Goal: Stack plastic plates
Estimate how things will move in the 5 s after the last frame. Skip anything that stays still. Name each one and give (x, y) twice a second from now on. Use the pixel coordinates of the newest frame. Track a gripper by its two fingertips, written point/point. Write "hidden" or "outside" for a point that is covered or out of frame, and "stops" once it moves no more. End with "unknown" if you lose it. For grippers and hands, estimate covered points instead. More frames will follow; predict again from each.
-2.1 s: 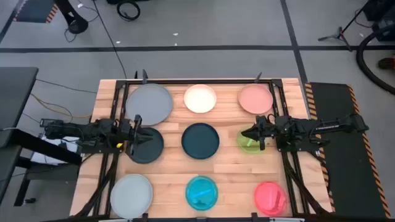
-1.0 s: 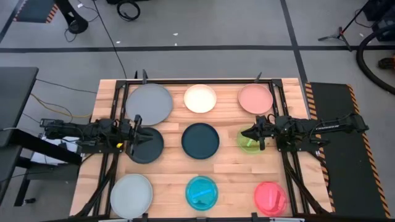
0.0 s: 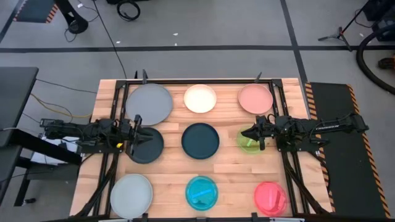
robot's left gripper: (154, 136)/(153, 139) (154, 136)/(153, 139) (154, 127)/(154, 130) (154, 126)/(154, 129) (153, 126)/(153, 127) (147, 133)/(145, 135) (154, 143)/(154, 146) (145, 159)/(145, 160) (145, 171)/(148, 177) (149, 167)/(153, 175) (157, 154)/(163, 161)

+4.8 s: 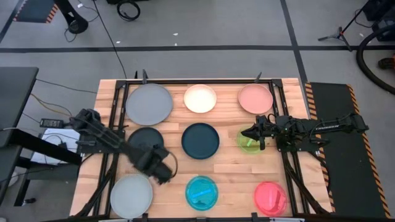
dark gray plate: (145, 146) (145, 146) (145, 146) (143, 143) (147, 150) (178, 146) (191, 143) (195, 140) (196, 137) stops
robot's left gripper: (151, 158)/(157, 166) (157, 151)/(163, 158) (156, 153)/(162, 158) (155, 154)/(156, 155) (158, 162)/(158, 162) (174, 163)/(174, 164) (185, 155)/(185, 156) (191, 156)/(191, 157) (191, 149)/(190, 152) (180, 140)/(179, 146) (162, 150)/(163, 156)
robot's right gripper: (241, 133)/(241, 132) (241, 133)/(241, 132) (241, 133)/(241, 132) (241, 133)/(241, 132) (241, 133)/(241, 132) (242, 130)/(241, 129) (242, 120)/(242, 120) (228, 133)/(228, 133) (219, 137)/(220, 135) (214, 131)/(216, 126) (211, 125)/(211, 120)

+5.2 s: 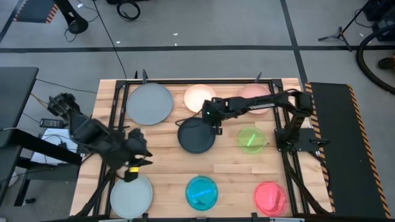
cream plate: (200, 99) (200, 99) (200, 99) (200, 99) (200, 100) (200, 100) (202, 103) (201, 103) (202, 103) (199, 111) (196, 121)
robot's left gripper: (153, 156)/(153, 163) (153, 150)/(154, 157) (164, 119)/(167, 124) (169, 99)/(173, 103) (173, 90)/(177, 95) (175, 92)/(178, 97) (175, 99)/(178, 104) (174, 101)/(177, 106) (174, 108)/(177, 114) (165, 118)/(167, 124) (155, 134)/(156, 141)
robot's right gripper: (210, 121)/(210, 116) (211, 115)/(210, 110) (211, 110)/(209, 106) (211, 112)/(209, 108) (206, 111)/(204, 107) (206, 112)/(204, 108) (210, 116)/(208, 112) (210, 113)/(208, 109) (211, 117)/(209, 113) (212, 111)/(212, 110) (206, 121)/(206, 120)

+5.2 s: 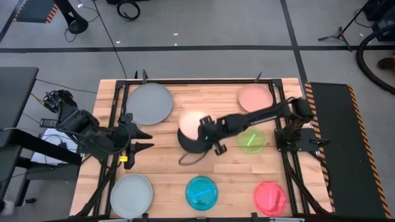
cream plate: (195, 125) (195, 130) (195, 134) (196, 136) (195, 134) (194, 132) (194, 132) (193, 132) (190, 132) (171, 139) (149, 146)
robot's left gripper: (154, 138)/(154, 145) (152, 141)/(152, 148) (152, 139)/(153, 146) (153, 142)/(153, 149) (153, 143)/(154, 150) (151, 139)/(152, 146) (173, 141)/(173, 150) (190, 130)/(189, 147) (196, 135)/(194, 150) (189, 138)/(189, 143) (159, 143)/(159, 147)
robot's right gripper: (206, 138)/(206, 138) (203, 145)/(203, 144) (204, 149)/(202, 145) (205, 154)/(204, 148) (205, 153)/(203, 149) (206, 149)/(205, 148) (207, 152)/(206, 151) (206, 151)/(205, 150) (202, 151)/(202, 150) (201, 152)/(200, 150) (205, 141)/(203, 128)

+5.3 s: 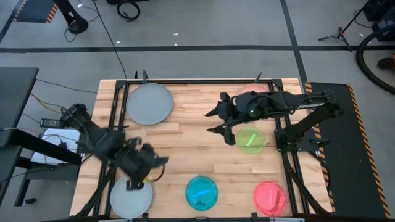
cream plate: (138, 150) hidden hidden hidden (129, 206) (125, 200) (125, 187) (127, 187) (128, 188) stops
light gray plate: (131, 196) (131, 196) (131, 196) (131, 196) (131, 196) (131, 195) (129, 188) (129, 187) hidden hidden hidden
robot's left gripper: (144, 167)/(144, 172) (120, 199)/(122, 204) (131, 205)/(133, 209) (140, 210)/(143, 215) (135, 206)/(138, 210) (129, 200)/(132, 203) (130, 189)/(134, 193) (134, 190)/(138, 195) (130, 193)/(139, 202) (134, 200)/(144, 208) (144, 176)/(156, 181)
robot's right gripper: (206, 130)/(205, 117) (191, 139)/(191, 127) (199, 158)/(197, 145) (227, 175)/(223, 163) (236, 189)/(232, 177) (233, 184)/(229, 172) (231, 183)/(228, 171) (231, 186)/(228, 174) (234, 192)/(230, 180) (242, 196)/(238, 184) (260, 189)/(257, 179)

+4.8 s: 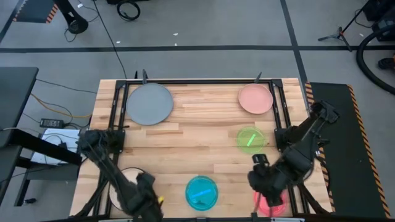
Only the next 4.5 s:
dark gray plate: (130, 189) (131, 189) (131, 189) (131, 189) (131, 189) (130, 189) (128, 189) hidden hidden (149, 81)
cream plate: (130, 189) (130, 189) (130, 189) (130, 189) (130, 189) (130, 189) (128, 189) (129, 182) (146, 133) (149, 89)
robot's left gripper: (134, 192)/(146, 198) (154, 148)/(166, 154) (157, 180)/(169, 185) (141, 202)/(152, 204) (145, 195)/(157, 199) (145, 194)/(157, 196) (144, 191)/(153, 193) (148, 189)/(150, 190) (163, 143)/(165, 144) (165, 97)/(167, 99)
robot's right gripper: (258, 191)/(254, 180) (265, 197)/(262, 186) (271, 202)/(267, 192) (259, 191)/(256, 181) (261, 194)/(258, 184) (266, 197)/(261, 187) (272, 202)/(268, 192) (266, 197)/(261, 187) (246, 171)/(243, 162) (240, 149)/(238, 141)

